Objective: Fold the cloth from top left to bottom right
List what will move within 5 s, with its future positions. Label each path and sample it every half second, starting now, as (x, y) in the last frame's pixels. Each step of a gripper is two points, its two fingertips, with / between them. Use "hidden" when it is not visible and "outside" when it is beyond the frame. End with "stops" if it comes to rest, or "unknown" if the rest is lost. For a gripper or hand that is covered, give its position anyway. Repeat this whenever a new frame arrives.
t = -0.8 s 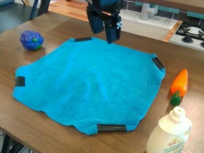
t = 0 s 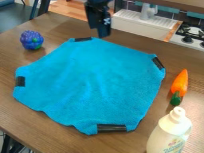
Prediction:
blue cloth with black tape: (90, 83) (90, 83) (90, 83) (90, 83) (90, 83) (90, 83) (90, 82) (90, 81) (92, 85) (94, 89) (97, 92)
black robot gripper: (94, 28)/(104, 37) (86, 30)/(94, 39) (86, 31)/(93, 41) (87, 29)/(94, 40) (84, 30)/(91, 40) (80, 32)/(87, 42) (81, 35)/(86, 41) (83, 38)/(85, 40) (96, 49)/(98, 51) (110, 63)/(111, 66) (115, 80)/(115, 84)

